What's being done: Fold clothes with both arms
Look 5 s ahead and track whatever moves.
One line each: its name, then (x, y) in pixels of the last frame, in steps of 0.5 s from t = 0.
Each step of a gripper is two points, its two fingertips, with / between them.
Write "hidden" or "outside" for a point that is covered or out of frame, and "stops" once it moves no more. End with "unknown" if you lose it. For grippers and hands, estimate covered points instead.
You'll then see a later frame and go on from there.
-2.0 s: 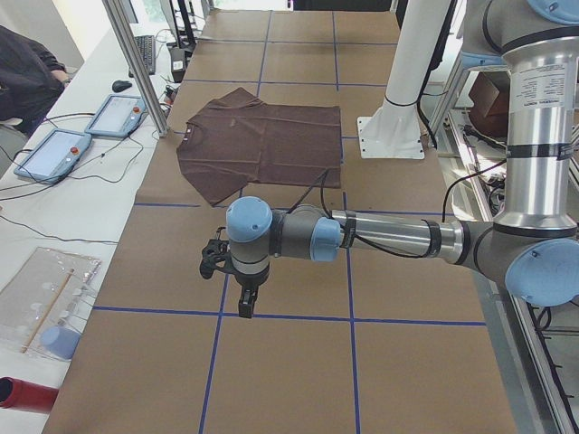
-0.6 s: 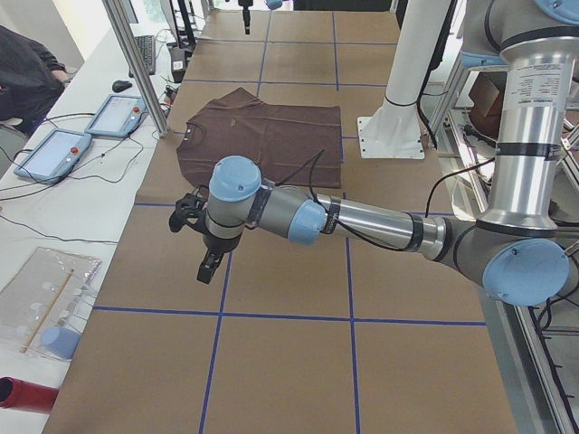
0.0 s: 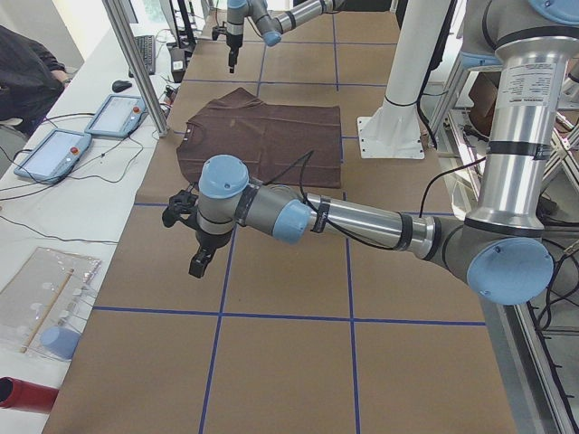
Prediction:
robot's left gripper: (200, 273)/(217, 244) (196, 272)/(214, 244) (196, 271)/(214, 243) (196, 271)/(213, 243) (195, 270)/(213, 243) (195, 270)/(213, 243) (195, 271)/(213, 243) (196, 272)/(213, 244) (196, 273)/(213, 245) (191, 261)/(208, 234) (205, 216)/(213, 192)
robot's right gripper: (233, 72)/(235, 64) (237, 87)/(240, 78) (239, 91)/(242, 82) (240, 92)/(243, 85) (240, 93)/(243, 86) (240, 91)/(241, 90) (235, 91)/(235, 91) (230, 102)/(230, 102) (233, 112)/(233, 110) (233, 113)/(234, 105) (239, 92)/(242, 83)

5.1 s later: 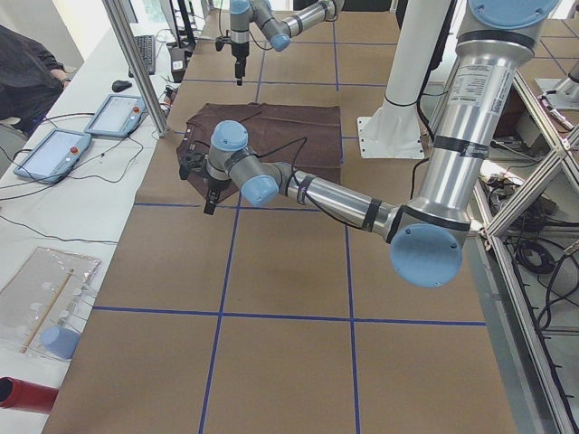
robot's left gripper: (208, 212)/(215, 188) (215, 197)/(218, 177) (212, 203)/(215, 184) (211, 207)/(214, 188) (211, 208)/(214, 193) (211, 202)/(212, 199) (210, 187)/(210, 186) (212, 158)/(212, 158) (230, 147)/(230, 146) (234, 145)/(234, 145) (236, 145)/(236, 136)
robot's right gripper: (240, 87)/(243, 78) (246, 61)/(248, 55) stops

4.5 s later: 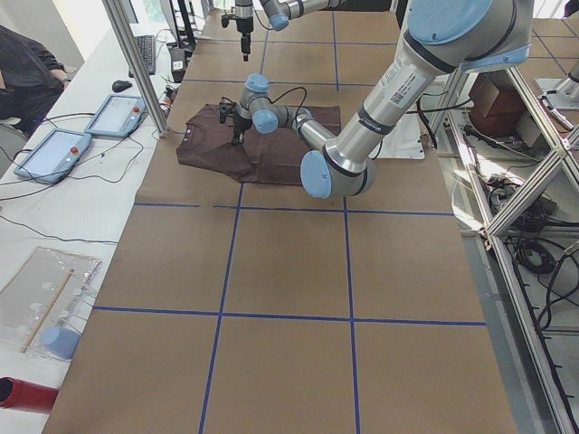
robot's left gripper: (234, 145)/(234, 144) (236, 145)/(236, 135) (249, 145)/(251, 128) (259, 149)/(263, 132) (261, 151)/(264, 134) (261, 151)/(264, 134) (261, 151)/(264, 133) (260, 151)/(264, 133) (260, 150)/(264, 133) (261, 150)/(264, 132) (264, 154)/(266, 136)
robot's right gripper: (247, 62)/(249, 55) (248, 62)/(250, 55) (271, 70)/(273, 63) (310, 96)/(313, 88) (332, 106)/(334, 98) (335, 109)/(337, 100) (333, 110)/(335, 101) (335, 111)/(337, 103) stops

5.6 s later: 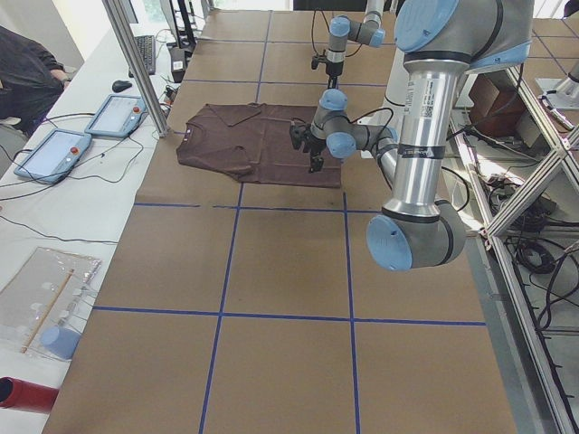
dark brown T-shirt: (261, 143) (261, 143) (261, 143) (261, 143) (261, 143) (261, 143) (265, 141) (270, 139) (277, 137) (283, 135) (275, 135)
robot's left gripper: (310, 172)/(305, 153) (331, 181)/(324, 164) (335, 188)/(328, 172) (338, 192)/(332, 177) (339, 192)/(333, 179) (337, 186)/(336, 185) (340, 173)/(340, 173) (354, 152)/(354, 152) (366, 138)/(366, 137) (355, 129)/(355, 129) (309, 133)/(309, 133)
robot's right gripper: (331, 101)/(331, 101) (330, 99)/(330, 99) (330, 99)/(330, 99) (328, 98)/(328, 98) (328, 97)/(328, 97) (327, 97)/(327, 97) (327, 91)/(327, 91) (337, 80)/(337, 80) (352, 68)/(352, 68) (335, 69)/(335, 69) (293, 71)/(293, 71)

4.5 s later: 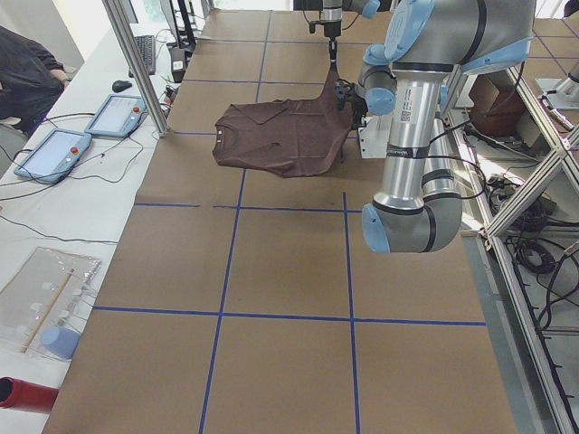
dark brown T-shirt: (283, 135) (275, 135) (267, 136) (262, 136) (259, 136) stops
robot's left gripper: (354, 129)/(354, 129) (308, 134)/(308, 133) (271, 145)/(271, 144) (248, 159)/(248, 159) (235, 161)/(235, 160) (228, 163)/(228, 163) (225, 162)/(225, 162) (225, 161)/(225, 161) (224, 162)/(224, 153) (225, 162)/(226, 146) (225, 160)/(226, 144)
robot's right gripper: (335, 69)/(335, 69) (292, 71)/(292, 71) (262, 77)/(263, 77) (250, 80)/(250, 80) (245, 83)/(245, 83) (240, 86)/(240, 85) (236, 85)/(236, 85) (236, 86)/(236, 86) (236, 88)/(237, 86) (246, 93)/(251, 86) (276, 99)/(279, 91)

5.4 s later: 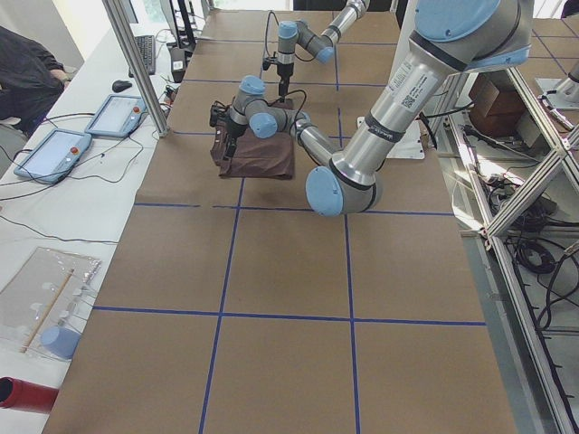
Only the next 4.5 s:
dark brown T-shirt: (256, 138) (256, 138) (261, 135) (276, 126) (294, 118) (302, 115) (310, 111) stops
robot's left gripper: (225, 160)/(226, 144) (225, 159)/(227, 144) (226, 159)/(227, 143) (226, 158)/(227, 143) (232, 154)/(233, 138) (266, 152)/(265, 135) (324, 149)/(316, 134) (330, 150)/(322, 137) (326, 150)/(318, 137) (322, 149)/(317, 142)
robot's right gripper: (282, 102)/(285, 95) (286, 106)/(288, 100) (289, 103)/(289, 102) (311, 92)/(311, 92) (353, 78)/(353, 77) (348, 74)/(347, 69) (327, 66)/(328, 61) (322, 63)/(323, 60) stops

